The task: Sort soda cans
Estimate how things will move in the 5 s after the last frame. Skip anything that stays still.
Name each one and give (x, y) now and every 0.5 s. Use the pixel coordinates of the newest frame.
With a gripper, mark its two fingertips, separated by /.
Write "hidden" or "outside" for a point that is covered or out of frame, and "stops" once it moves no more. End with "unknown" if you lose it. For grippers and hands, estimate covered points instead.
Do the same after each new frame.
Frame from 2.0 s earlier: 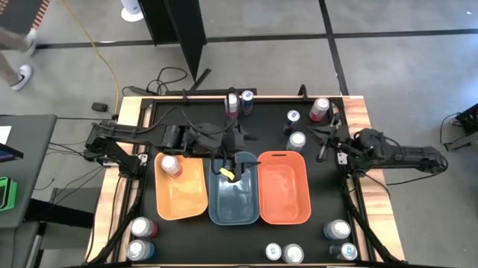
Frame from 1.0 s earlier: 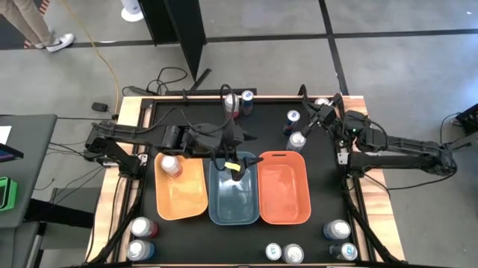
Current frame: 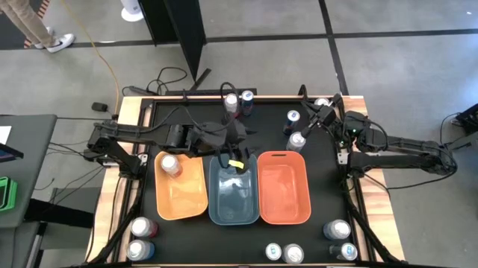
robot's left gripper: (257, 131)/(261, 144) (246, 116)/(246, 116) (221, 99)/(221, 99) (205, 106)/(205, 106) (208, 112)/(208, 112) (191, 117)/(191, 117) (187, 121)/(187, 121) stops
robot's right gripper: (301, 102)/(301, 101) (303, 98)/(304, 97) (299, 87)/(300, 86) (312, 88)/(313, 88) (316, 91)/(321, 89) (310, 94)/(328, 91) (309, 102)/(327, 99) (310, 103)/(328, 100) (310, 106)/(327, 103) stops

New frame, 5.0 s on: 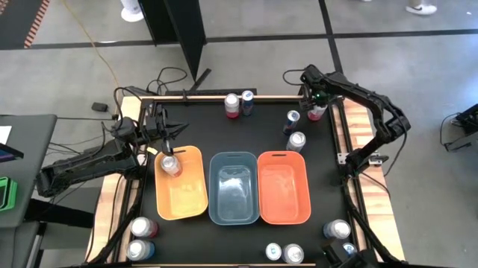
red and silver can: (317, 109) (316, 111) (314, 112) (313, 114) (316, 112) (318, 109) (294, 106) (262, 109) (232, 132) (202, 155) (199, 156)
robot's left gripper: (188, 123)/(188, 123) (188, 123)/(188, 123) (188, 123)/(188, 123) (188, 123)/(188, 123) (188, 123)/(188, 123) (188, 123)/(188, 123) (187, 122)/(187, 122) (186, 120)/(186, 120) (174, 122)/(174, 122) (170, 126)/(170, 126) (188, 139)/(186, 152)
robot's right gripper: (311, 108)/(325, 105) (310, 111)/(323, 108) (307, 114)/(322, 109) (304, 114)/(319, 109) (306, 114)/(319, 110) (309, 111)/(322, 106) (300, 101)/(313, 94) (255, 120)/(262, 106) (210, 159)/(211, 142) (199, 166)/(199, 149) (203, 161)/(203, 145)

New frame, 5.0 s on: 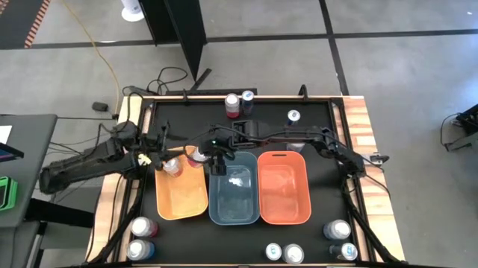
red and silver can: (199, 156) (200, 162) (197, 169) (195, 168) (193, 167) (190, 165) (189, 165) (187, 164) stops
blue plastic bin: (234, 188) (234, 188) (234, 188) (237, 188) (241, 188) stops
red-orange plastic bin: (283, 188) (283, 188) (283, 188) (287, 188) (292, 189) (296, 189) stops
robot's left gripper: (188, 139)/(186, 152) (195, 149)/(192, 164) (196, 160)/(192, 175) (203, 168)/(199, 182) (202, 168)/(198, 182) (189, 161)/(185, 175) (181, 155)/(176, 170) (176, 150)/(171, 166) stops
robot's right gripper: (203, 161)/(203, 145) (204, 168)/(204, 152) (200, 173)/(200, 157) (201, 176)/(200, 160) (198, 177)/(197, 161) (188, 173)/(187, 156) (189, 175)/(187, 159) (187, 177)/(186, 161) (188, 176)/(187, 161) (188, 176)/(187, 159) (185, 174)/(184, 155)

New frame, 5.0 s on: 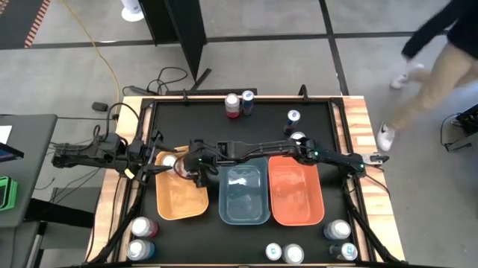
robot's right gripper: (185, 174)/(184, 155) (187, 172)/(183, 153) (186, 173)/(181, 154) (188, 175)/(183, 156) (194, 171)/(191, 151) (200, 158)/(199, 140) (221, 124)/(226, 109) (275, 105)/(286, 95) (284, 111)/(299, 100) (286, 119)/(300, 108) (283, 124)/(296, 114)

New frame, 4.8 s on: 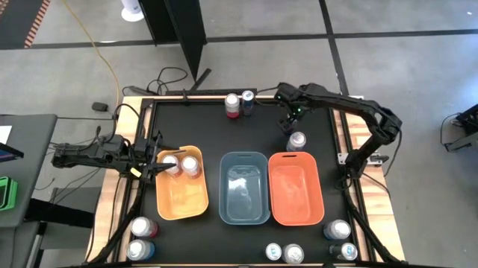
slim dark blue can: (291, 122) (290, 123) (286, 123) (268, 129) hidden hidden hidden hidden hidden (255, 167) (255, 167)
robot's right gripper: (284, 124)/(298, 113) (285, 123)/(294, 116) (283, 122)/(290, 115) (267, 124)/(272, 115) (257, 164)/(259, 152) (253, 172)/(256, 161) (253, 172)/(256, 159) (253, 173)/(257, 155) (248, 164)/(252, 144) (239, 120)/(247, 102) (241, 87)/(254, 77)

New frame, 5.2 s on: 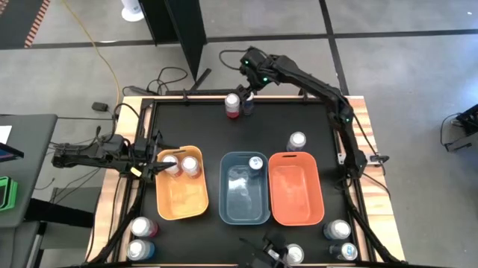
slim dark blue can: (247, 103) (247, 103) (247, 103) (247, 103) (247, 103) (247, 103) (248, 104) (248, 105) (249, 106) (247, 121) (242, 145)
robot's right gripper: (238, 91)/(251, 81) (240, 97)/(252, 88) (239, 100)/(252, 90) (240, 101)/(252, 91) (240, 100)/(251, 91) (242, 100)/(251, 92) (243, 102)/(250, 95) (244, 103)/(250, 97) (245, 106)/(251, 99) (246, 105)/(251, 96) (241, 140)/(244, 129)

